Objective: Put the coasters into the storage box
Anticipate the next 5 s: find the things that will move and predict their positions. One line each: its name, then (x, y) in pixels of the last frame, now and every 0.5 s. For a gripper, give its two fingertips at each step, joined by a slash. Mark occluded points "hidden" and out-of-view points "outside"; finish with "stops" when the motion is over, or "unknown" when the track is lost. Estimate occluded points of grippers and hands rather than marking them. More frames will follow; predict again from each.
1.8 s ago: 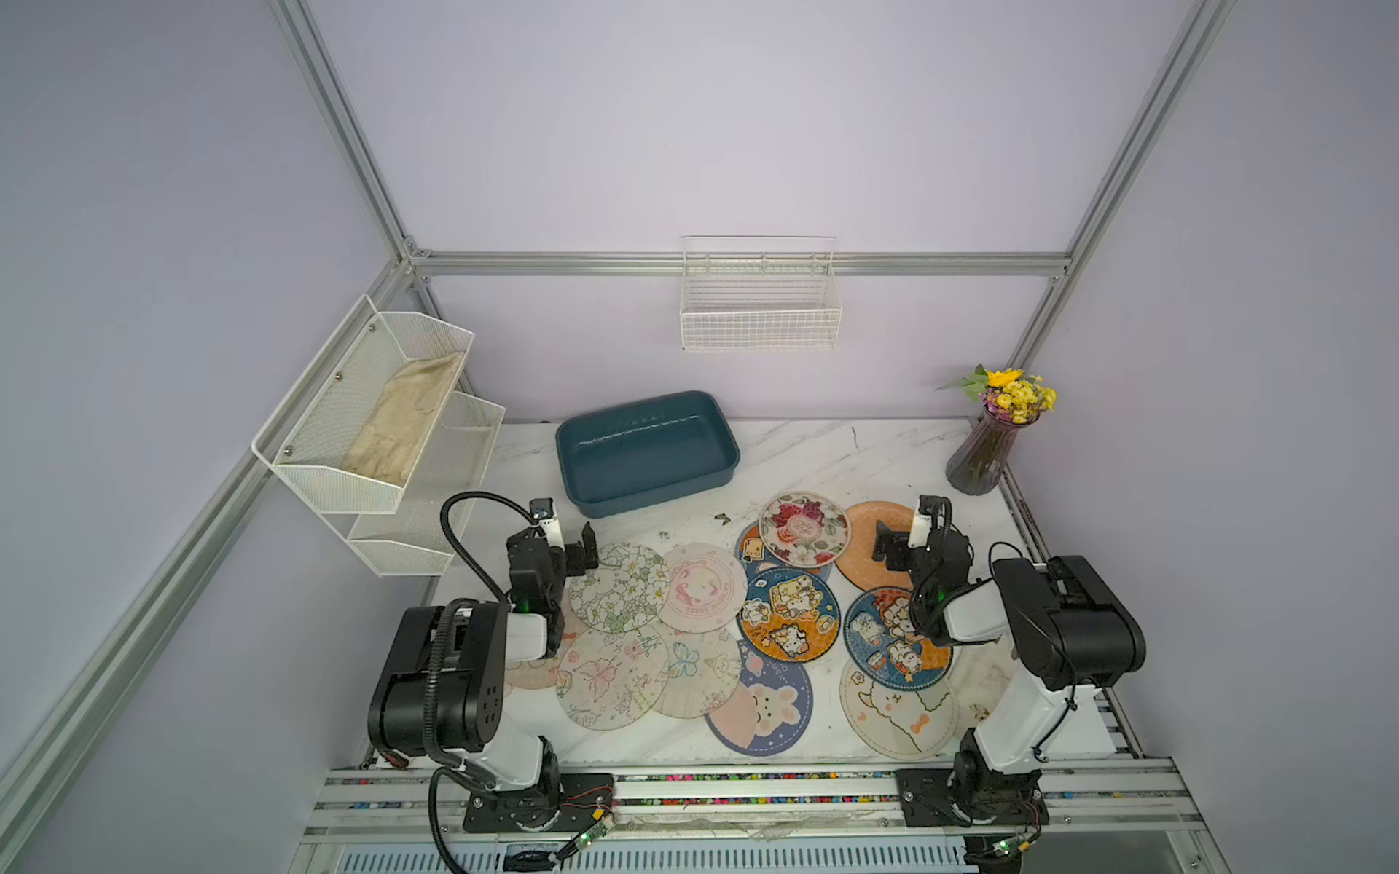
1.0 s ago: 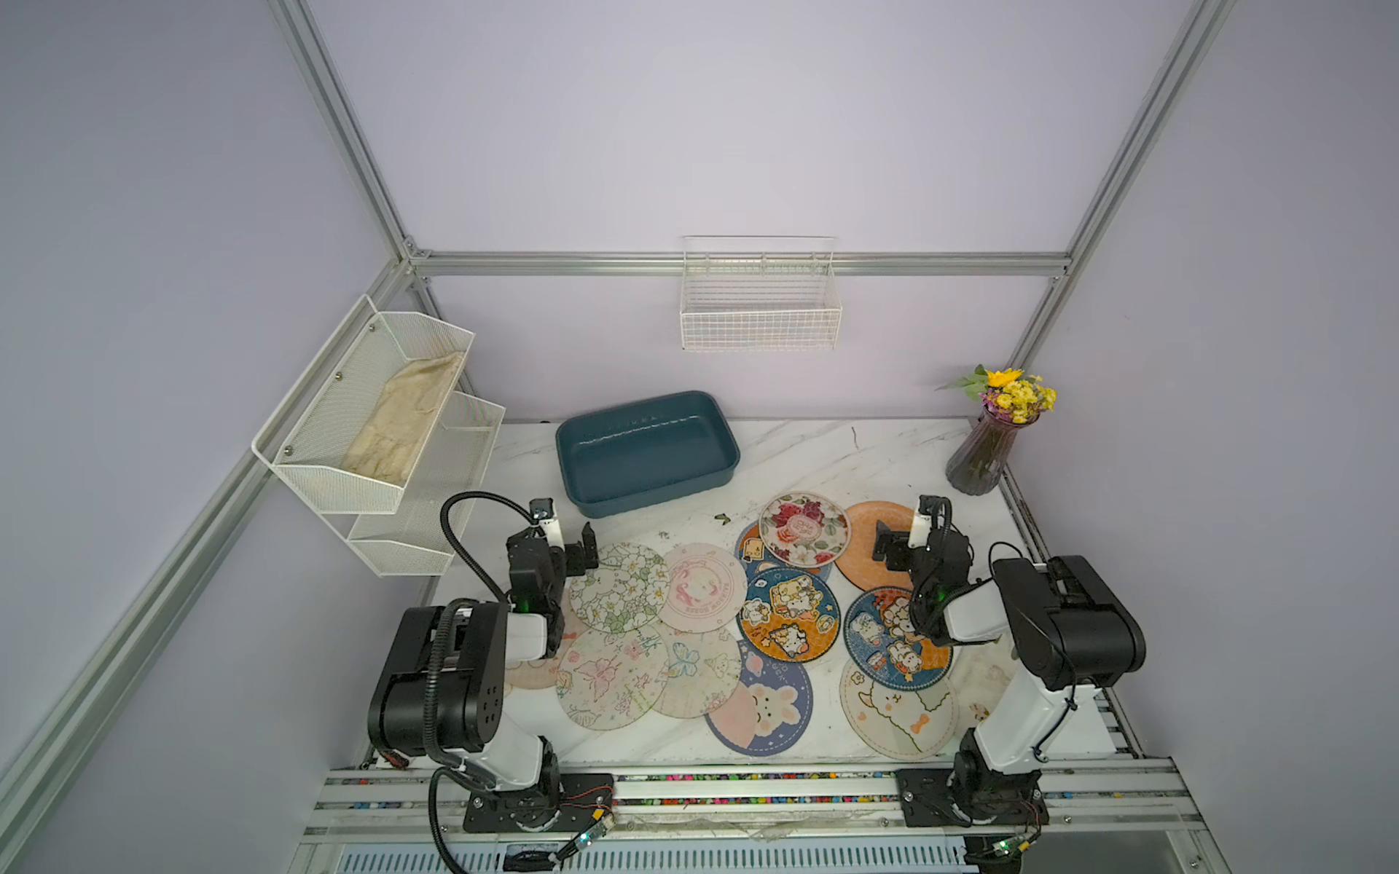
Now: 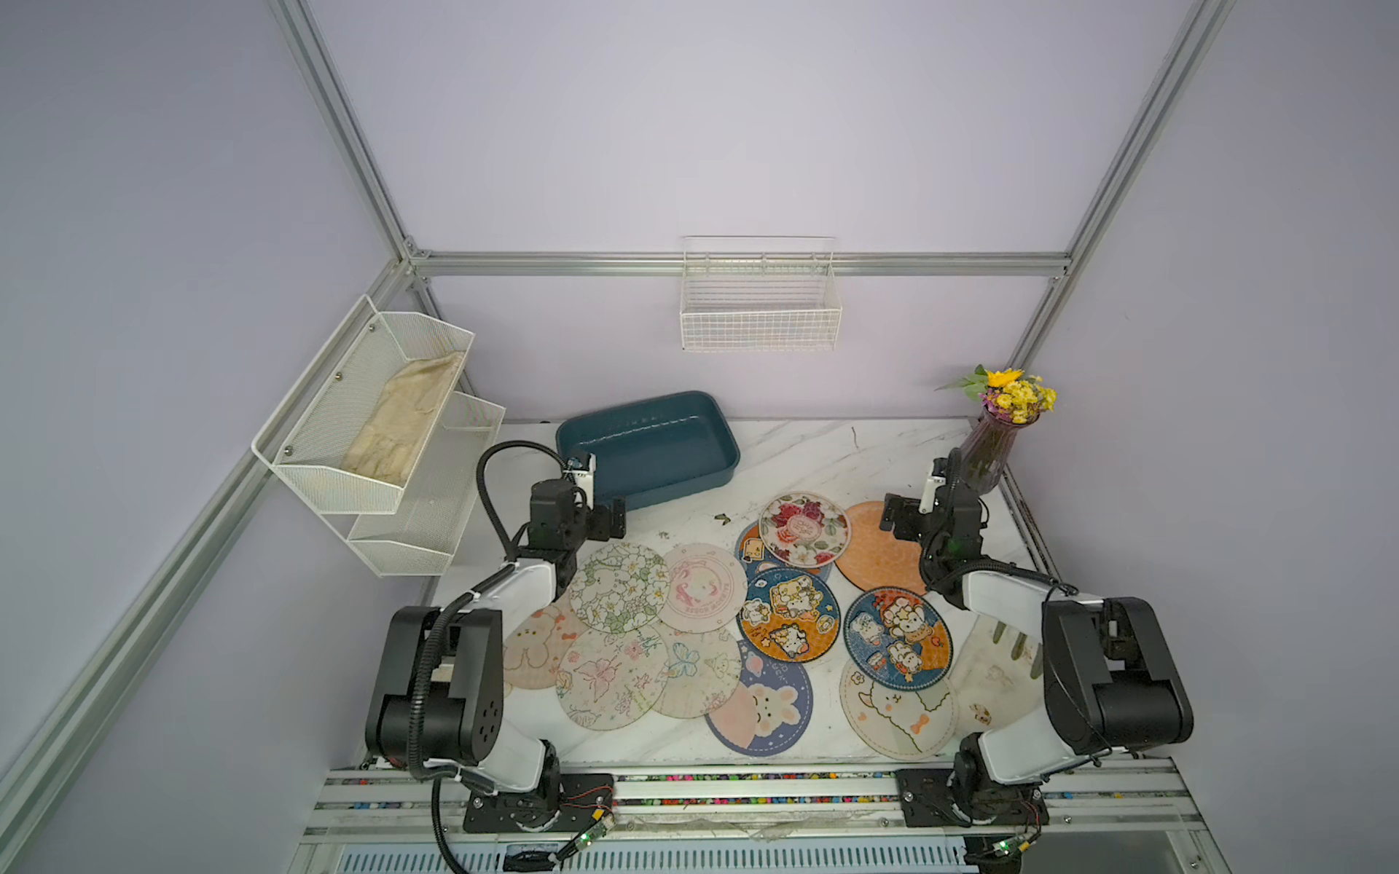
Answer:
teal storage box: (647, 452) (647, 452) (649, 452) (655, 460) (668, 464) (682, 465) stops
robot's left gripper: (573, 495)/(623, 501) (664, 453)/(708, 463) (704, 469)/(744, 476) (736, 476)/(775, 484) (762, 490)/(800, 496) (771, 493)/(812, 499) (753, 460)/(800, 466) (689, 509)/(737, 507) (657, 515)/(704, 506) (654, 521)/(700, 512) (640, 517)/(686, 506)
robot's right gripper: (889, 497)/(939, 503) (877, 488)/(926, 495) (876, 496)/(925, 503) (877, 497)/(926, 504) (879, 496)/(928, 504) (878, 497)/(928, 505) (861, 491)/(907, 502) (837, 518)/(870, 530) (833, 523)/(856, 533) (830, 527)/(833, 528) (833, 507)/(835, 507)

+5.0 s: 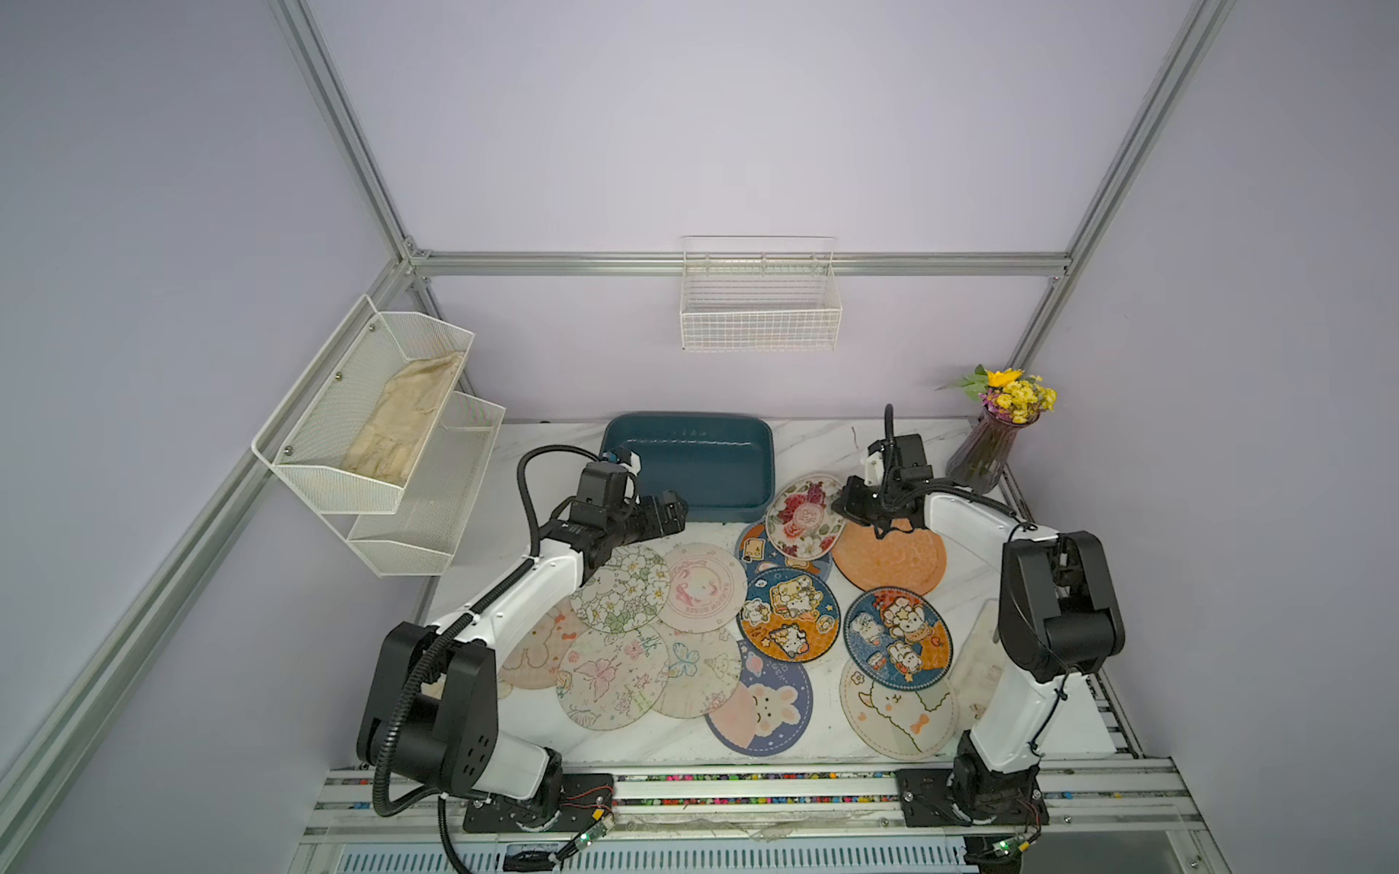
red rose coaster: (807, 516) (796, 452) (702, 454) (689, 469) (691, 479) stops
robot's left gripper: (640, 517)/(686, 506) (622, 522)/(667, 508) (618, 524)/(662, 510) (616, 534)/(659, 520) (606, 533)/(651, 519) (584, 551)/(633, 536) (567, 583)/(616, 562) (568, 607)/(611, 586) stops
robot's right gripper: (833, 507)/(835, 507) (802, 442)/(804, 443) (702, 442)/(703, 443) (687, 456)/(688, 457) (712, 472)/(728, 475) (708, 459)/(737, 463) (657, 510)/(686, 510) (640, 568)/(670, 562) (648, 579)/(676, 573) (645, 575)/(672, 570) (642, 574)/(665, 569)

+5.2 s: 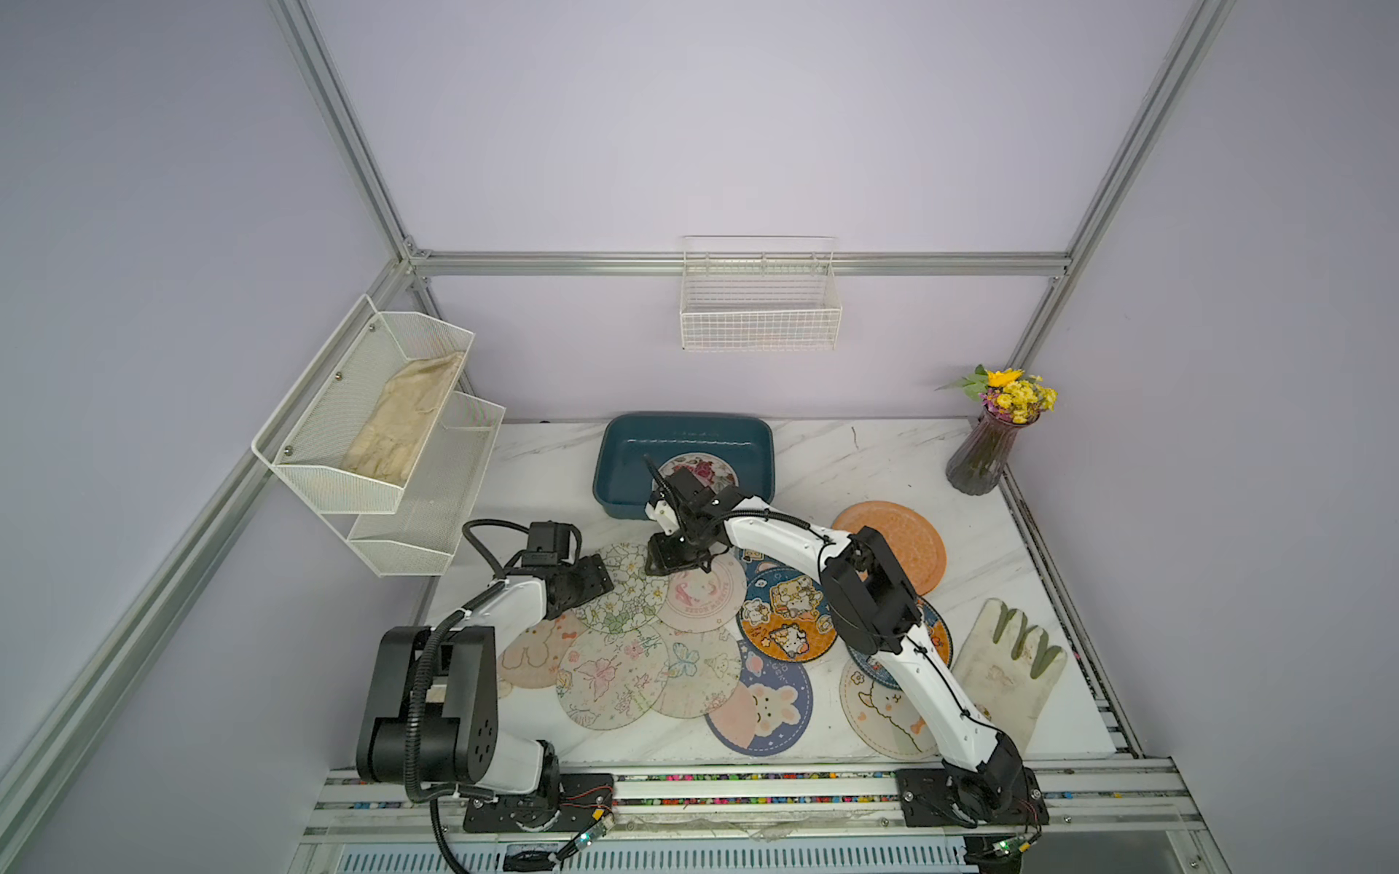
green floral coaster: (619, 588) (619, 588) (631, 531) (647, 459) (663, 441) (680, 458) (696, 475) stops
robot's left gripper: (571, 597)/(608, 579) (572, 597)/(608, 578) (572, 602)/(616, 579) (577, 590)/(622, 566) (583, 587)/(626, 564) (584, 587)/(627, 564) (584, 587)/(627, 564) (598, 586)/(642, 566) (622, 588)/(667, 573) (635, 591)/(677, 580) (643, 589)/(682, 581)
robot's right gripper: (644, 574)/(662, 570) (651, 576)/(652, 576) (641, 549)/(642, 548) (655, 455)/(657, 455) (672, 445)/(673, 445) (721, 470)/(723, 470) (727, 463)/(745, 466) (734, 460)/(757, 464) (737, 515)/(761, 518) (725, 560)/(748, 561) (731, 583)/(753, 583)

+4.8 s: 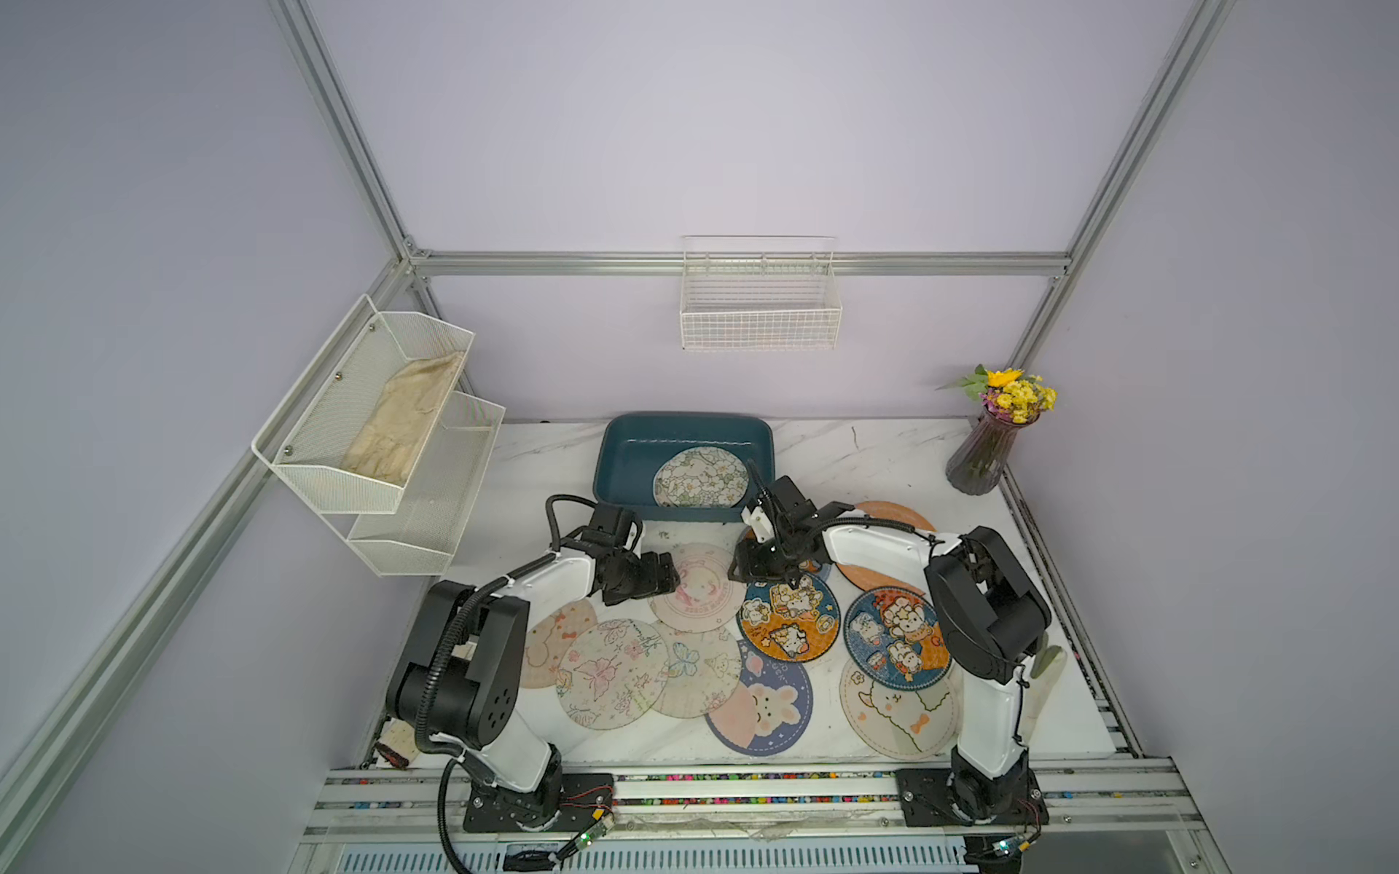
pale pink coaster: (697, 586) (696, 587) (695, 588) (692, 588) (689, 590) (684, 564) (685, 522) (709, 459) (719, 464) (708, 477) (699, 481)
robot's left gripper: (639, 591)/(679, 581) (647, 588)/(686, 579) (647, 587)/(686, 579) (648, 587)/(685, 579) (659, 586)/(670, 584) (665, 565)/(666, 565) (679, 494)/(680, 494) (707, 441)/(708, 441) (714, 455)/(716, 455) (662, 473)/(688, 469) (650, 462)/(693, 456)
robot's right gripper: (729, 576)/(751, 576) (730, 584)/(752, 584) (723, 580)/(742, 580) (722, 582)/(734, 582) (717, 582)/(733, 582) (715, 570)/(736, 571) (741, 546)/(764, 550) (762, 547)/(785, 552) stops

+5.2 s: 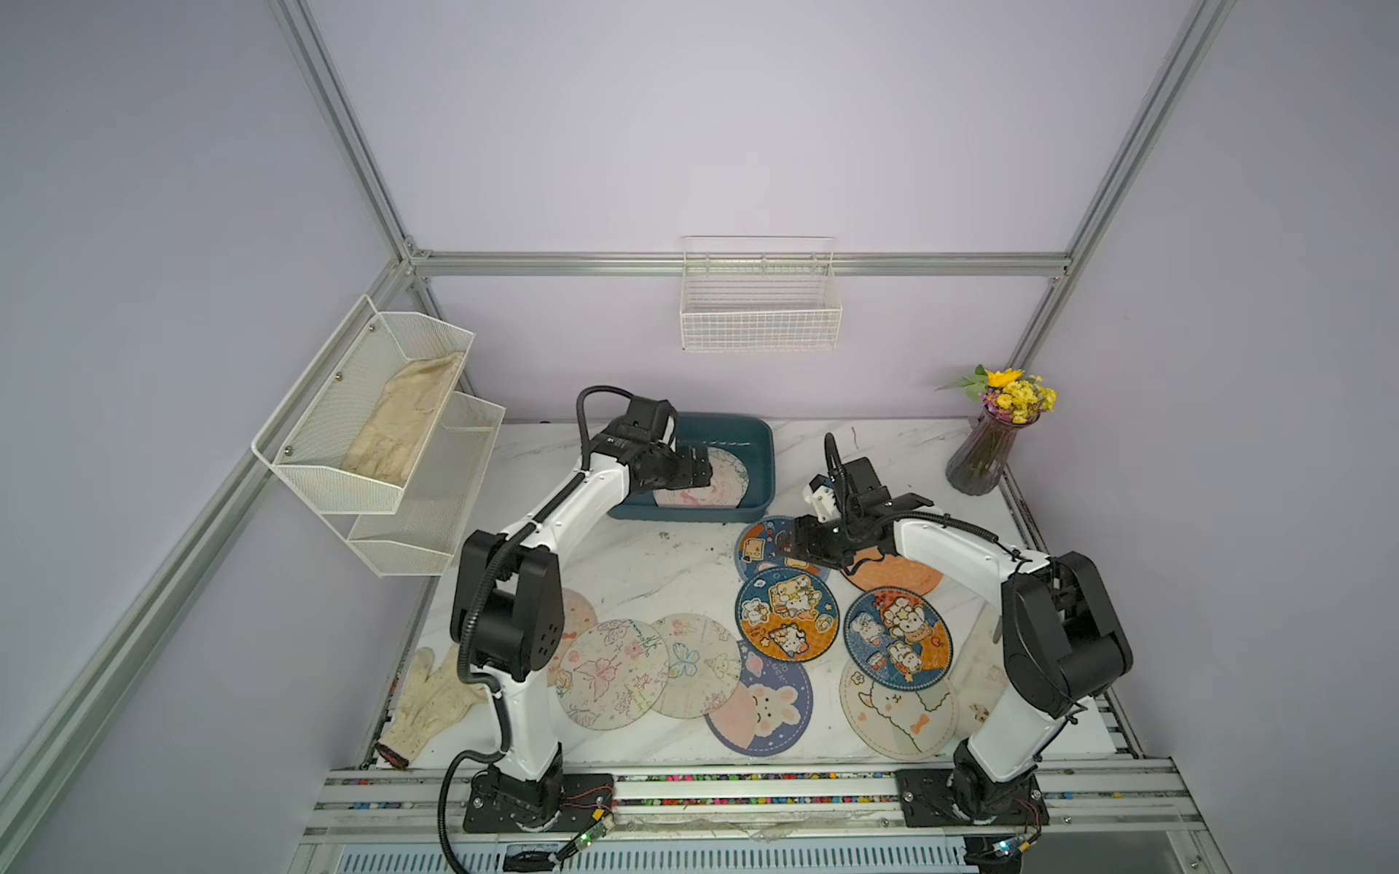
orange and blue cartoon coaster: (787, 614) (787, 614) (787, 614) (787, 614) (787, 614) (787, 614) (785, 614) (783, 615) (780, 591) (772, 528) (765, 465)
robot's left gripper: (665, 476)/(711, 470) (716, 546)/(761, 545) (734, 584)/(775, 586) (732, 600)/(770, 602) (736, 604)/(771, 607) (737, 604)/(771, 607) (737, 605)/(770, 608) (742, 607)/(764, 609) (749, 613)/(751, 613) (766, 568)/(767, 568) (756, 467)/(757, 467)
robot's right gripper: (776, 550)/(800, 556) (797, 582)/(825, 590) (810, 605)/(841, 612) (812, 604)/(843, 610) (812, 609)/(842, 614) (810, 608)/(839, 613) (810, 607)/(835, 613) (807, 605)/(831, 611) (803, 602)/(830, 609) (799, 579)/(826, 587) (800, 569)/(827, 578)

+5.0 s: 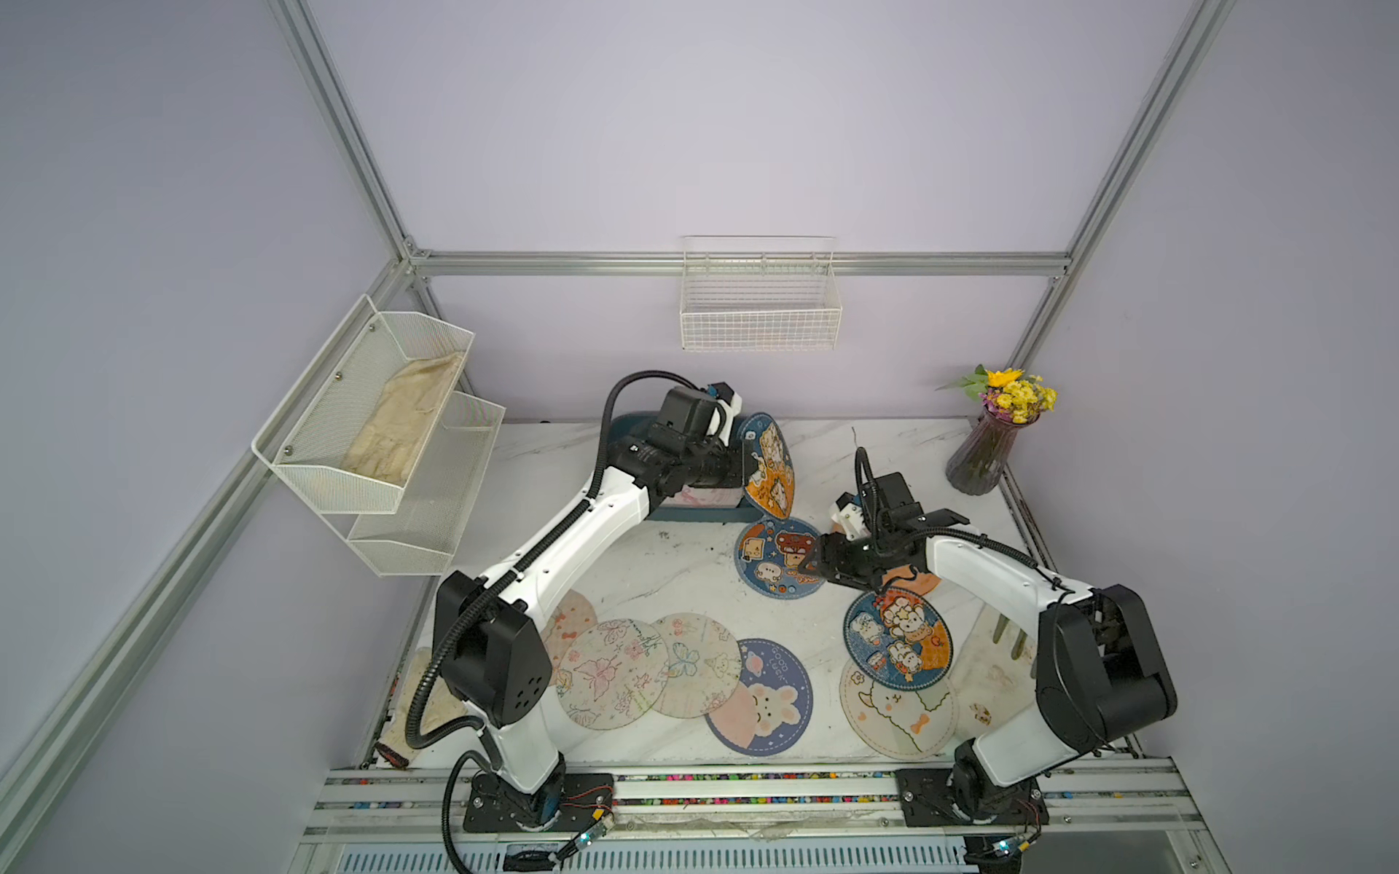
orange and blue cartoon coaster: (765, 465) (738, 459) (688, 455) (678, 461) (669, 470) (658, 479) stops
blue bear coaster: (783, 557) (783, 557) (783, 557) (783, 557) (783, 557) (783, 557) (783, 557) (783, 557) (782, 558) (775, 564) (761, 575)
robot's left gripper: (756, 467)/(757, 467) (731, 449)/(732, 449) (679, 441)/(680, 441) (641, 456)/(664, 453) (630, 472)/(664, 467) (644, 470)/(686, 464) (715, 523)/(759, 522) (720, 553)/(765, 550) (715, 560)/(760, 557) (714, 563)/(760, 560) (709, 567)/(754, 568)
robot's right gripper: (800, 569)/(827, 578) (808, 555)/(835, 567) (805, 543)/(834, 555) (792, 542)/(823, 553) (782, 543)/(815, 553) (785, 542)/(820, 551) (810, 541)/(845, 550) (800, 524)/(828, 529) (793, 523)/(817, 527) (787, 536)/(811, 540) (784, 556)/(810, 560)

